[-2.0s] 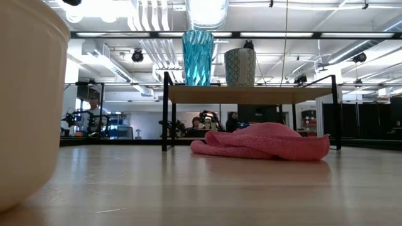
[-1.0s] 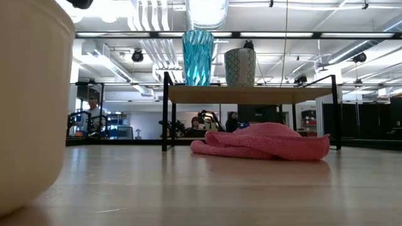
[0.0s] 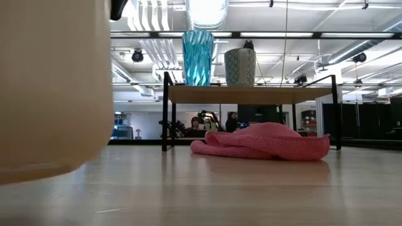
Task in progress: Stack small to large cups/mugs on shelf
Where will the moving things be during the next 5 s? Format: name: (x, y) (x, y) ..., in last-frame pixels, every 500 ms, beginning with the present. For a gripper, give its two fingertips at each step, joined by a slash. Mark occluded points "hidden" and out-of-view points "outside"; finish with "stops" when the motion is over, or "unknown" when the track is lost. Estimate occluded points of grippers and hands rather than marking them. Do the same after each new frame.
cream mug: (50, 78) (148, 35) (207, 31) (213, 33) (218, 28) (220, 23) (220, 21) (221, 18) (223, 16) (223, 17) (225, 15)
robot's left gripper: (16, 64)/(16, 64) (132, 38)/(132, 38) (187, 35)/(187, 35) (191, 39)/(191, 39) (197, 30)/(197, 30) (200, 23)/(200, 23) (201, 23)/(201, 23) stops
robot's right gripper: outside outside outside outside outside outside outside outside outside outside/(249, 1) (250, 0)/(252, 2)

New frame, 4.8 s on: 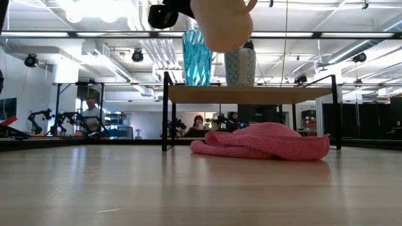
cream mug: (222, 18) (230, 11) (237, 7) (243, 4) (247, 1) (252, 0) (256, 0) (264, 0) (316, 0) hidden hidden
robot's left gripper: (202, 21)/(202, 21) (206, 16)/(206, 16) (216, 6)/(216, 6) (219, 3)/(220, 1) (221, 1)/outside outside outside outside stops
robot's right gripper: (247, 0)/(249, 2) outside outside outside outside outside outside outside outside outside outside

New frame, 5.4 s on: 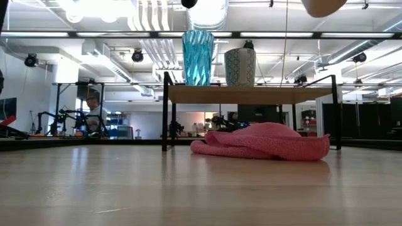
cream mug: (323, 0) (321, 1) (311, 9) (300, 25) (292, 40) (289, 55) (285, 67) (282, 71) stops
robot's right gripper: outside outside outside (296, 6)/(296, 7) (289, 23)/(289, 23) (284, 42)/(284, 42) (279, 55)/(279, 55) (275, 61)/(275, 61) (276, 64)/(276, 65) (277, 64)/(276, 68) (281, 68)/(281, 72)

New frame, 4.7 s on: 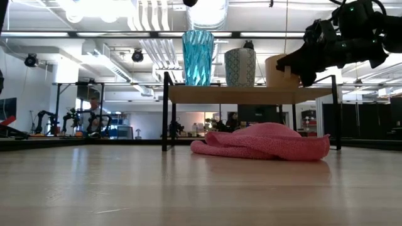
robot's right gripper: (277, 63)/(277, 67) (283, 63)/(282, 66) (287, 62)/(286, 65) (287, 56)/(286, 59) (293, 54)/(292, 57) (297, 62)/(297, 65) (305, 60)/(304, 64) (314, 43)/(314, 47) (308, 47)/(308, 47) (293, 60)/(293, 60) (291, 38)/(291, 38)

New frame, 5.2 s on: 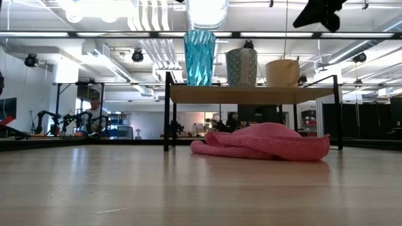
robot's right gripper: (293, 27)/(293, 27) (280, 50)/(280, 50) (284, 55)/(284, 55) (283, 65)/(283, 65) (289, 65)/(289, 65) (287, 64)/(287, 64) (286, 51)/(286, 51) (299, 3)/(299, 4) outside outside (322, 7)/(322, 7)

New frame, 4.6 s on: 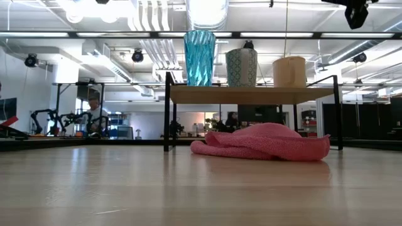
robot's left gripper: outside outside outside (106, 21)/(106, 21) (106, 35)/(106, 35) (105, 54)/(105, 54) (106, 56)/(106, 56) stops
robot's right gripper: outside (323, 10)/(323, 10) (319, 27)/(319, 27) (313, 40)/(313, 40) (309, 54)/(309, 54) (309, 64)/(309, 64) stops

